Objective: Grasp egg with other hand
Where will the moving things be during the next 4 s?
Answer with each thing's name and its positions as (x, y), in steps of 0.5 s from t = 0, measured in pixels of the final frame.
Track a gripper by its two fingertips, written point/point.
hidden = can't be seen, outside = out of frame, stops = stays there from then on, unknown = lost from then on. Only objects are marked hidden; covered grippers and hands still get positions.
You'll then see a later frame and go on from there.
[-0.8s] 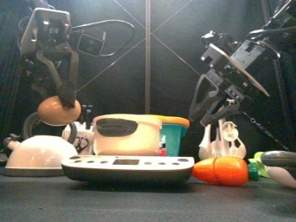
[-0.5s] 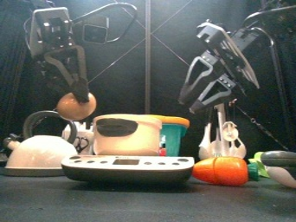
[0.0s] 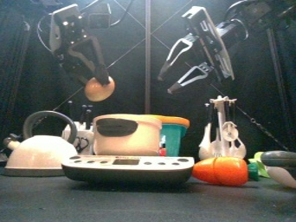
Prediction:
brown egg: (100, 89) (116, 76) (125, 80) (133, 84) (135, 87) (135, 87) (136, 89) (138, 91) (140, 93)
left gripper: (105, 84)/(94, 89) (120, 72)/(109, 78) (129, 77)/(118, 82) (138, 82)/(127, 86) (140, 85)/(129, 88) (140, 85)/(129, 88) (141, 88)/(128, 92) (142, 91)/(127, 98) (143, 93)/(126, 102)
right gripper: (160, 79)/(169, 92) (141, 67)/(148, 83) (135, 64)/(146, 90) (130, 60)/(143, 95) (130, 62)/(141, 97) (134, 68)/(141, 96) (136, 72)/(144, 97) (138, 75)/(146, 97) (140, 77)/(148, 97)

